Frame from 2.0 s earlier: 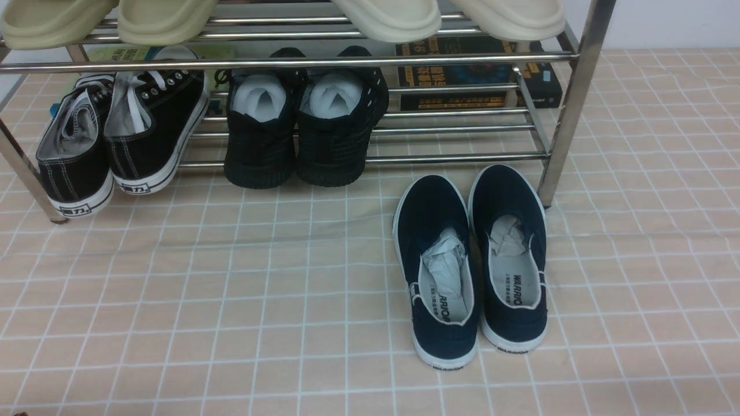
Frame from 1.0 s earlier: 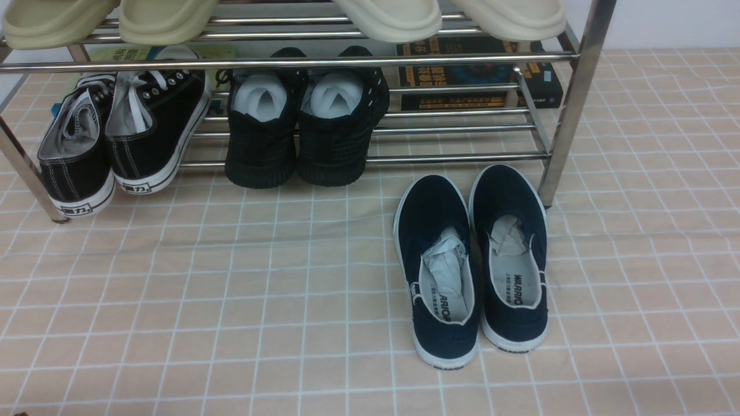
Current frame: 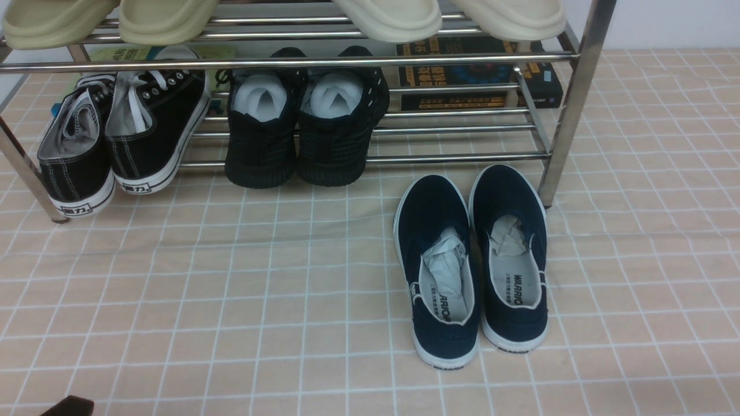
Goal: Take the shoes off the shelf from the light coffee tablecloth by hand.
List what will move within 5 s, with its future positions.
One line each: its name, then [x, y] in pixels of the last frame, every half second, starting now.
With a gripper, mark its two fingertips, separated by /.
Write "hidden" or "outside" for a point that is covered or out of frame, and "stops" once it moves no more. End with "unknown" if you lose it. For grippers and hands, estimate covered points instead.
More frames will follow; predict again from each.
black canvas sneaker with white laces: [79, 146] [79, 146] [79, 146] [79, 146] [79, 146] [61, 151] [44, 157] [31, 157] [38, 264] [35, 290] [41, 307]
robot's left gripper: outside/[79, 412] [0, 331]/[2, 328] [46, 349]/[46, 349] outside [19, 154]/[44, 141] [28, 173]/[65, 156] [6, 174]/[8, 173] outside outside outside outside

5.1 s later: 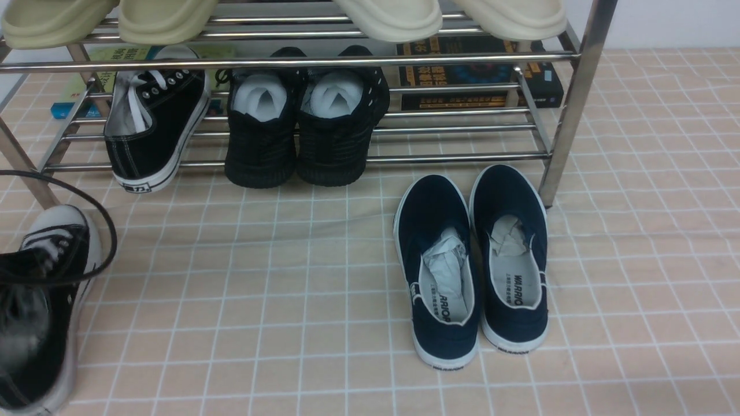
black canvas sneaker with white laces: [155, 121] [155, 121] [154, 122] [154, 122] [142, 146] [123, 185] [104, 224] [109, 241] [114, 258] [120, 268] [125, 276]
robot's left gripper: outside outside [74, 153]/[75, 153] [82, 134]/[113, 122] [93, 155]/[124, 142] [76, 163]/[78, 162] [24, 240]/[27, 239] [74, 307]/[76, 305] [50, 300]/[53, 298] [85, 311]/[89, 308] [84, 321]/[100, 309]

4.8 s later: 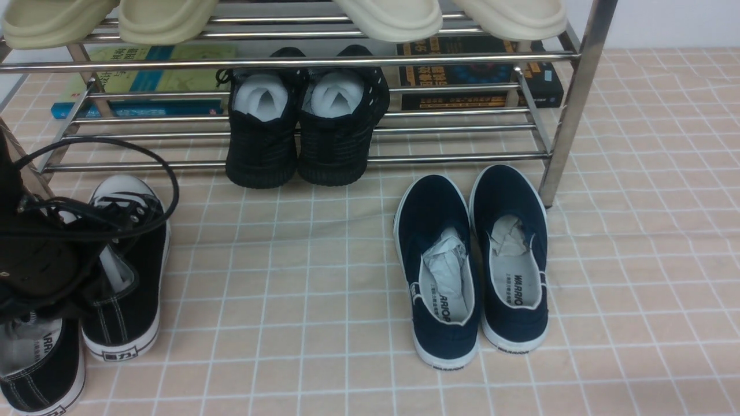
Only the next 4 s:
black canvas sneaker with white laces: [124, 268] [127, 288] stops
robot's left gripper: [90, 311]/[97, 305] [54, 330]/[86, 309] [46, 223]/[47, 223] outside [5, 324]/[7, 324] [46, 375]/[50, 375] outside outside outside

